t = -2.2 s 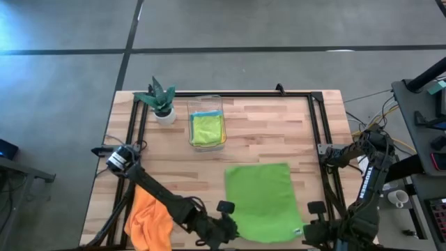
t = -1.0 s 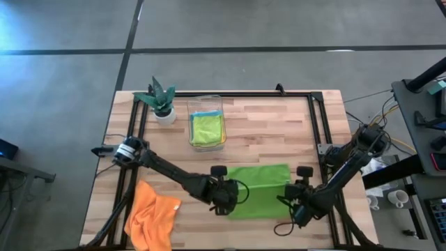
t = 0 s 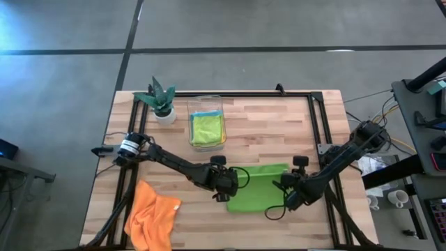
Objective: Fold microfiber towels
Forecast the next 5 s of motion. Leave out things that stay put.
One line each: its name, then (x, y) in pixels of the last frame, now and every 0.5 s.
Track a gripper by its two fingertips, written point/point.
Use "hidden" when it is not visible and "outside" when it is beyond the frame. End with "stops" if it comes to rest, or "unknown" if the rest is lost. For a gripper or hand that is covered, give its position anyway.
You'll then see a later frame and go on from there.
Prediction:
robot's left gripper: (228, 177)/(228, 177) (228, 172)/(228, 172) (228, 164)/(230, 170) (230, 170)/(231, 176) (233, 173)/(233, 179) (232, 170)/(232, 176) (233, 167)/(234, 174) (231, 169)/(232, 176) (232, 169)/(233, 174) (231, 166)/(232, 171) (232, 169)/(232, 169)
robot's right gripper: (293, 173)/(293, 173) (290, 170)/(290, 169) (290, 168)/(291, 163) (283, 172)/(283, 166) (276, 172)/(276, 166) (275, 173)/(275, 169) (274, 170)/(274, 166) (277, 171)/(276, 166) (277, 172)/(277, 167) stops

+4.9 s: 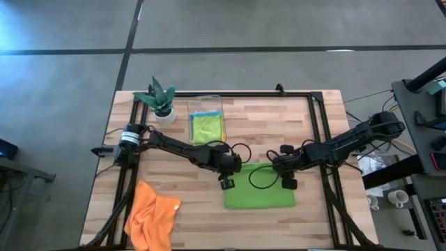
robot's left gripper: (233, 169)/(233, 169) (232, 168)/(232, 168) (231, 170)/(231, 170) (227, 165)/(227, 165) (229, 161)/(230, 162) (233, 158)/(235, 164) (247, 190)/(248, 194) (246, 207)/(246, 211) (245, 182)/(244, 186) (253, 198)/(253, 201) (251, 175)/(251, 178)
robot's right gripper: (278, 173)/(278, 168) (280, 173)/(279, 165) (281, 172)/(281, 169) (279, 164)/(279, 164) (280, 161)/(280, 157) (274, 162)/(273, 153) (272, 199)/(269, 190) (282, 184)/(279, 176) (272, 195)/(269, 187) (283, 176)/(280, 169) (273, 204)/(270, 197)

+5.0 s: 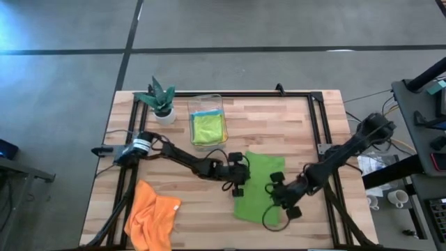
green microfiber towel: (261, 188) (266, 185) (266, 185) (266, 185) (266, 185) (266, 185) (266, 185) (266, 185) (269, 192) (269, 193) (267, 190)
robot's left gripper: (251, 175)/(251, 178) (246, 179)/(246, 182) (252, 214)/(251, 220) (245, 222)/(244, 233) (252, 229)/(249, 243) (247, 223)/(244, 239) (250, 211)/(248, 225) (249, 208)/(249, 215) (252, 212)/(252, 212) (254, 215)/(254, 215) (253, 185)/(253, 185)
robot's right gripper: (273, 204)/(270, 197) (281, 199)/(279, 192) (284, 222)/(281, 213) (285, 229)/(284, 217) (287, 228)/(285, 216) (289, 226)/(287, 213) (289, 227)/(287, 214) (287, 218)/(286, 208) (290, 219)/(290, 219) (292, 208)/(292, 208) (287, 182)/(287, 182)

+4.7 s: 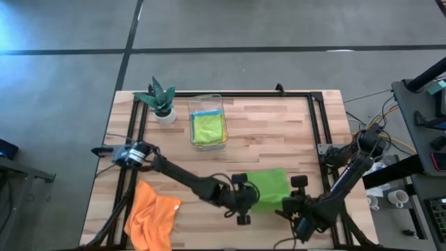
robot's left gripper: (256, 200)/(256, 200) (250, 179)/(250, 179) (247, 174)/(247, 174) (245, 163)/(248, 172) (249, 176)/(252, 185) (252, 187)/(255, 196) (245, 178)/(250, 185) (243, 169)/(251, 175) (246, 177)/(255, 183) (249, 181)/(259, 187) (251, 184)/(252, 184)
robot's right gripper: (290, 195)/(290, 195) (286, 176)/(286, 176) (281, 175)/(281, 175) (281, 179)/(281, 172) (275, 199)/(275, 193) (278, 174)/(278, 168) (277, 200)/(277, 194) (276, 198)/(276, 192) stops

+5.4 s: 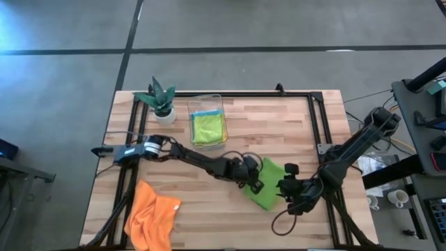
green microfiber towel: (267, 184) (257, 156) (243, 136) (225, 126) (215, 122) (210, 122) (206, 123) stops
robot's left gripper: (256, 175)/(256, 175) (257, 153)/(257, 153) (247, 124)/(247, 124) (224, 112)/(224, 112) (206, 103)/(206, 103) (196, 119)/(196, 119) (193, 119)/(195, 119) (204, 115)/(210, 116) (207, 139)/(211, 141) (204, 125)/(208, 126) (194, 123)/(198, 124)

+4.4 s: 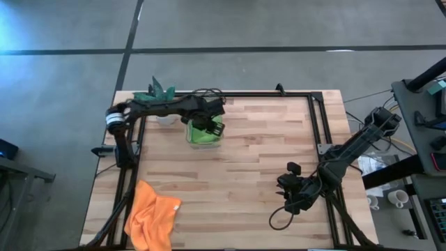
orange microfiber towel: (151, 218) (151, 218) (151, 218) (151, 219) (156, 219) (169, 217) (176, 216) (176, 217) (202, 208) (237, 194) (245, 191)
robot's left gripper: (205, 129)/(210, 130) (196, 120)/(201, 121) (200, 121)/(204, 123) (185, 171)/(188, 175) (168, 209)/(171, 213) (206, 205)/(208, 209) (226, 180)/(228, 185) (190, 192)/(192, 197) (186, 196)/(188, 201) (189, 191)/(192, 196) (195, 179)/(199, 186)
robot's right gripper: (277, 193)/(277, 187) (277, 192)/(277, 186) (270, 178)/(272, 172) (267, 162)/(270, 156) (267, 163)/(268, 158) (273, 178)/(273, 172) (249, 202)/(249, 196) (210, 219)/(209, 214) (232, 202)/(231, 199) (276, 177)/(276, 174) (282, 163)/(283, 157)

